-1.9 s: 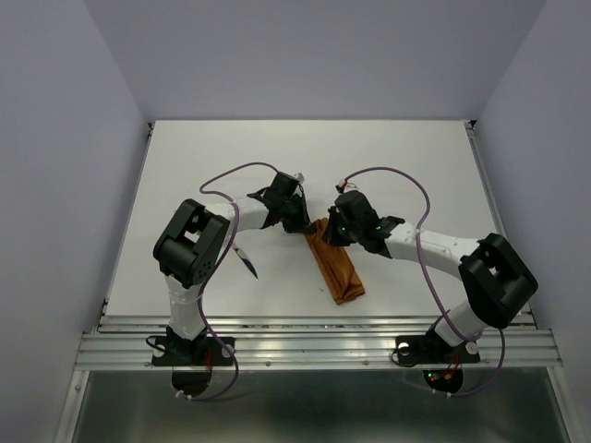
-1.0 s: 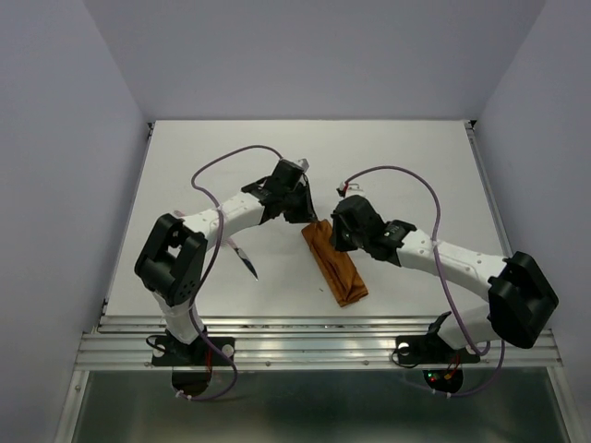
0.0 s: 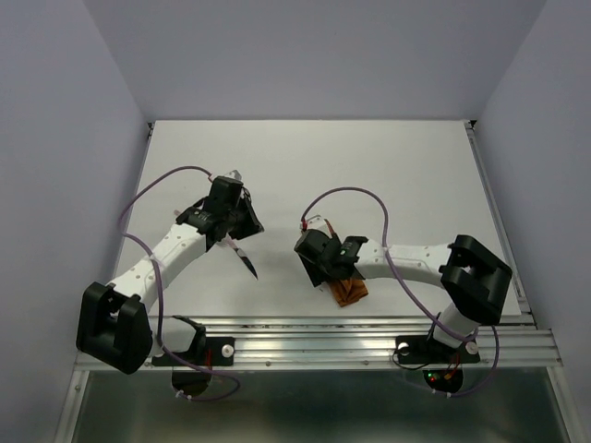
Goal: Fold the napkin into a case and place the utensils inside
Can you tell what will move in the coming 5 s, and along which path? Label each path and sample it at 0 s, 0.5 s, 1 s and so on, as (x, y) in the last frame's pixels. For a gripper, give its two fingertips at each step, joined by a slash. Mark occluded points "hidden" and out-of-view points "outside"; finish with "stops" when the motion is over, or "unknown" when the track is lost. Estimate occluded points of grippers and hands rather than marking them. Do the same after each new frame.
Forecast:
brown cloth napkin: (335, 264) (335, 264) (318, 266) (294, 269) (282, 268) (272, 268) (287, 269) (295, 269) (298, 269) (298, 269) (301, 254)
robot's left gripper: (258, 230)/(262, 228) (258, 231)/(262, 229) (252, 230)/(256, 229) (237, 226)/(241, 224) (235, 227)/(240, 225) (233, 227)/(238, 225) (235, 228)/(240, 226) (244, 226)/(249, 224) (276, 238)/(276, 238) (279, 241)/(279, 241) (282, 219)/(282, 219)
robot's right gripper: (317, 274)/(335, 265) (326, 273)/(330, 271) (316, 273)/(316, 273) (290, 274)/(290, 274) (284, 272)/(284, 272) (273, 273)/(273, 273) (293, 273)/(293, 273) (305, 270)/(311, 271) (325, 266)/(329, 266) (312, 297)/(312, 297) (329, 280)/(329, 280)

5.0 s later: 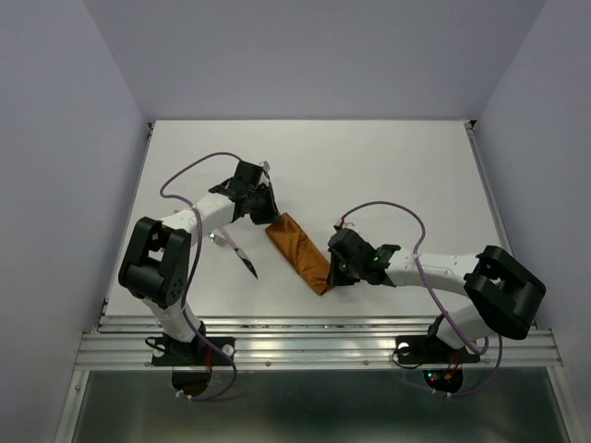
brown cloth napkin: (301, 254) (310, 246) (309, 245) (308, 242) stops
pink-handled knife: (236, 249) (236, 249) (236, 249) (236, 249) (236, 249) (236, 249) (236, 249) (236, 249) (249, 250) (277, 263) (290, 271)
robot's left gripper: (282, 219)/(282, 219) (287, 209)/(287, 209) (288, 215)/(288, 215) (289, 206)/(289, 206) (278, 169)/(278, 169) (244, 204)/(253, 201) (207, 234)/(219, 229) (215, 232)/(226, 226) (228, 228)/(232, 227) (268, 250)/(277, 243) (247, 238)/(265, 223)
robot's right gripper: (329, 280)/(329, 280) (338, 257)/(339, 257) (340, 254)/(342, 254) (333, 262)/(334, 261) (330, 245)/(348, 244) (342, 238)/(370, 240) (338, 243)/(366, 243) (336, 248)/(363, 247) (339, 250)/(366, 249) (339, 253)/(366, 251) (308, 265)/(329, 256)

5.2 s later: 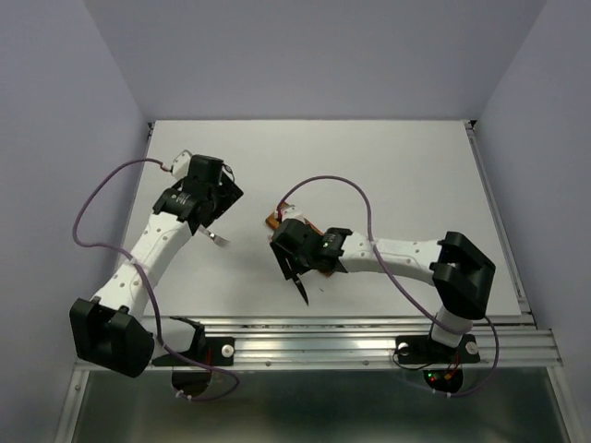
pink-handled knife: (290, 271) (290, 271) (294, 271) (314, 264) (332, 256) (336, 253) (325, 244) (322, 239) (323, 236) (323, 233) (322, 231)
robot's left gripper: (218, 213)/(238, 195) (202, 220)/(225, 203) (212, 224)/(236, 210) (234, 211)/(256, 200) (251, 215)/(272, 206) (256, 218)/(278, 210) (258, 217)/(279, 210) (260, 216)/(281, 209) (259, 216)/(281, 209) (257, 200)/(277, 193) (267, 208)/(278, 205)
robot's right gripper: (287, 266)/(305, 257) (281, 267)/(292, 260) (287, 262)/(287, 262) (311, 238)/(311, 238) (327, 249)/(327, 249) (328, 249)/(328, 249) (317, 240)/(317, 240) (317, 235)/(317, 235) (319, 229)/(319, 229) stops

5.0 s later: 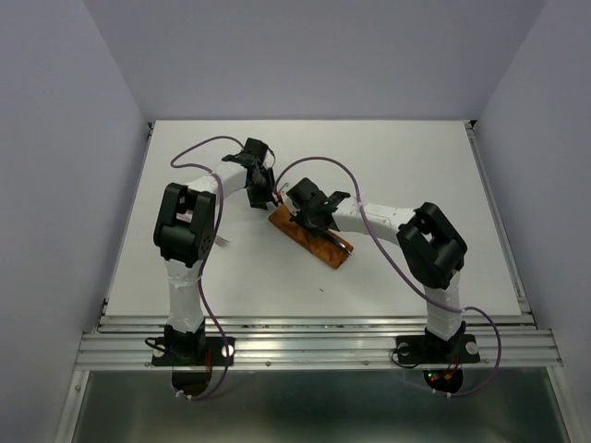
pink-handled fork: (202, 229) (202, 229) (202, 229) (202, 229) (202, 229) (202, 229) (202, 229) (200, 229) (244, 247) (272, 258) (273, 258)
robot's left gripper: (267, 208)/(278, 205) (270, 209)/(280, 206) (272, 208)/(281, 205) (271, 208)/(282, 205) (267, 206)/(279, 204) (239, 184)/(256, 179) (185, 228)/(201, 218) (196, 229)/(198, 227) (232, 241)/(233, 240) (253, 268)/(269, 252) (197, 208)/(215, 190)
robot's right gripper: (316, 227)/(316, 227) (311, 222)/(311, 222) (310, 222)/(310, 222) (308, 223)/(311, 218) (313, 227)/(321, 216) (320, 221)/(341, 207) (316, 240)/(338, 229) (322, 250)/(343, 238) (325, 246)/(347, 234) (323, 242)/(346, 230) (280, 260)/(300, 247)

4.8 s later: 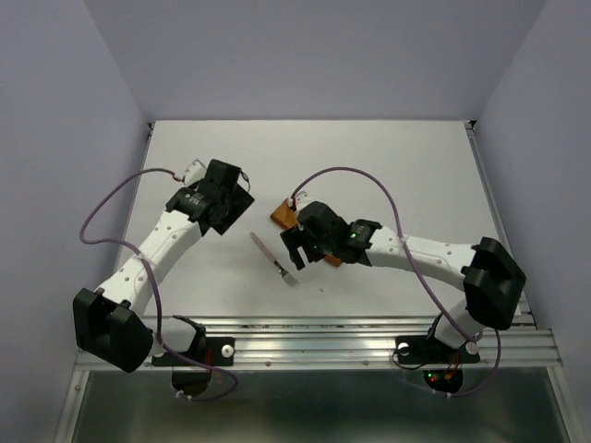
pink-handled fork: (273, 258) (273, 258) (272, 261) (299, 256) (326, 251) (338, 254) (337, 253) (326, 244) (316, 234) stops
robot's left gripper: (230, 221)/(247, 204) (185, 210)/(204, 193) (185, 216)/(205, 199) (205, 217)/(224, 203) (234, 215)/(253, 205) (252, 215)/(270, 206) (256, 214)/(273, 206) (258, 214)/(276, 206) (262, 214)/(279, 207) stops
robot's right gripper: (293, 255)/(315, 241) (269, 263)/(286, 250) (268, 258)/(269, 257) (277, 253)/(277, 252) (324, 243)/(324, 243) (339, 255)/(339, 254) (336, 256)/(336, 256) (322, 246)/(322, 246) (313, 238)/(313, 238) (309, 237)/(309, 236) (306, 237)/(313, 229)

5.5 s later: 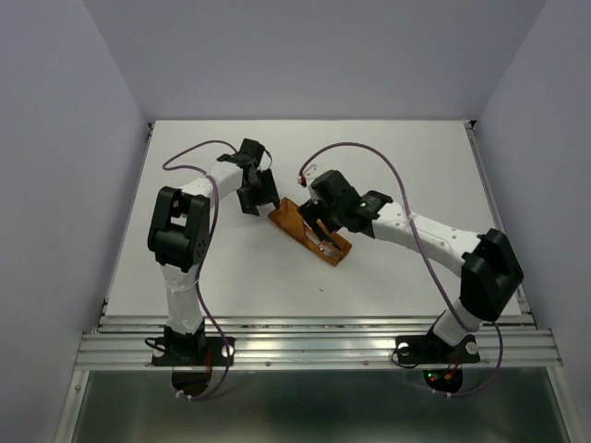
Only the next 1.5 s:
robot's left gripper: (260, 213)/(278, 207) (283, 191)/(283, 191) (287, 217)/(287, 217) (281, 176)/(286, 175)
robot's right gripper: (319, 226)/(339, 209) (361, 213)/(392, 213) (367, 213)/(398, 218) (375, 206)/(406, 217)

